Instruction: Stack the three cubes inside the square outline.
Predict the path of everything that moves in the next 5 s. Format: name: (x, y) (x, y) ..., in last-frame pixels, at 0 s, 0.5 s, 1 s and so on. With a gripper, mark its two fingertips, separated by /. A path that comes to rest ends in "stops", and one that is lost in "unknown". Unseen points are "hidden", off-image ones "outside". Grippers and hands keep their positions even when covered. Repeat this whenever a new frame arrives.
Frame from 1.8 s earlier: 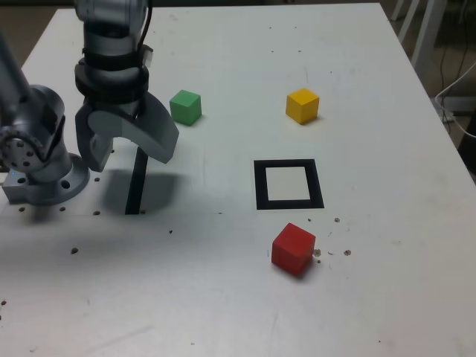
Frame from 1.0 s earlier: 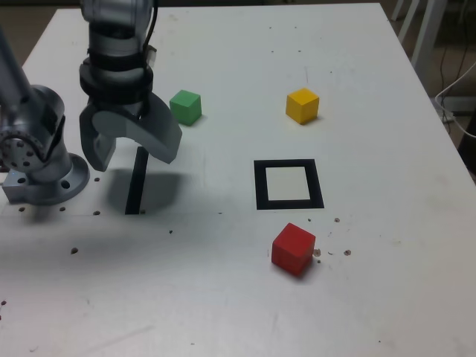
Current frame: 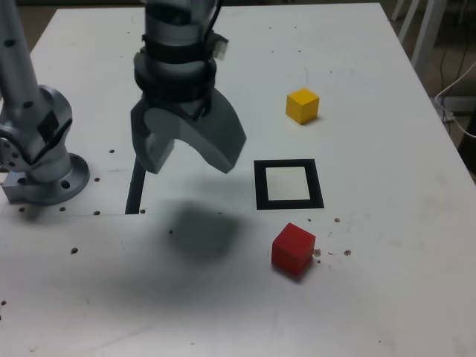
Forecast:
red cube: (293, 249) (293, 249) (293, 249) (293, 249) (293, 249) (291, 248) (285, 245) (282, 230) (283, 196) (284, 169) (284, 172)
gripper: (232, 184)/(164, 162) (268, 214)/(198, 182) (298, 242)/(228, 204) (309, 273)/(242, 232) (314, 302)/(254, 260) (280, 276)/(258, 260) (281, 274)/(260, 259) (278, 270)/(258, 255) (286, 214)/(263, 205) (290, 193)/(269, 187) (290, 197)/(269, 192)

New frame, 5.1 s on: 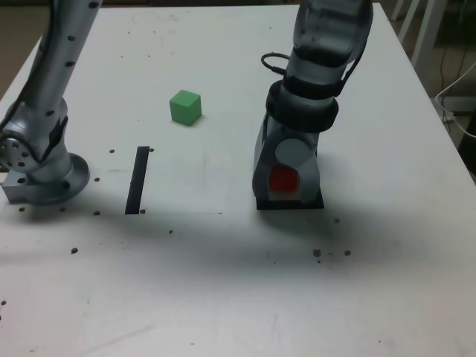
yellow cube: hidden hidden hidden (302, 106) (302, 106) (302, 106) (298, 106) (292, 105) (288, 103) (283, 103) (283, 120)
gripper: (291, 198)/(270, 193) (328, 203)/(266, 189) (327, 158)/(265, 150) (328, 119)/(269, 114) (334, 111)/(281, 110) (317, 114)/(280, 113) (298, 117)/(282, 116) (296, 118)/(280, 117) (294, 113)/(277, 111) (291, 117)/(271, 113) (291, 135)/(269, 130)

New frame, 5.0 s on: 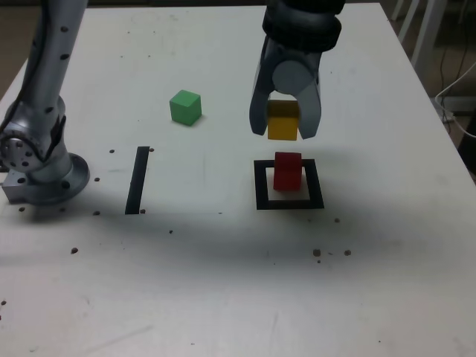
yellow cube: (283, 120) (286, 135) (287, 143) (289, 148) stops
gripper: (291, 135)/(269, 130) (294, 150)/(273, 145) (294, 158)/(273, 152) (308, 167)/(275, 158) (327, 174)/(271, 157) (294, 126)/(231, 114) (232, 108)/(175, 98) (211, 102)/(156, 85) (203, 114)/(153, 97) (193, 122)/(162, 110) (184, 121)/(167, 114)

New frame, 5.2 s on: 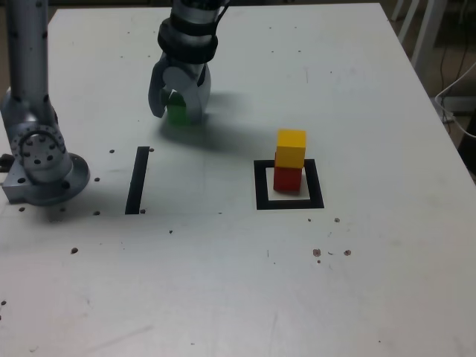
green cube: (181, 109) (196, 103) (231, 80) (251, 88) (268, 101) (280, 115) (286, 122) (291, 125) (295, 128) stops
gripper: (186, 121)/(168, 115) (199, 119)/(182, 113) (240, 92)/(221, 85) (264, 93)/(243, 86) (280, 115)/(258, 108) (291, 129)/(269, 122) (298, 137)/(276, 130) (333, 144)/(275, 125) (332, 147)/(272, 126) (302, 105)/(232, 86) (235, 102)/(167, 83)

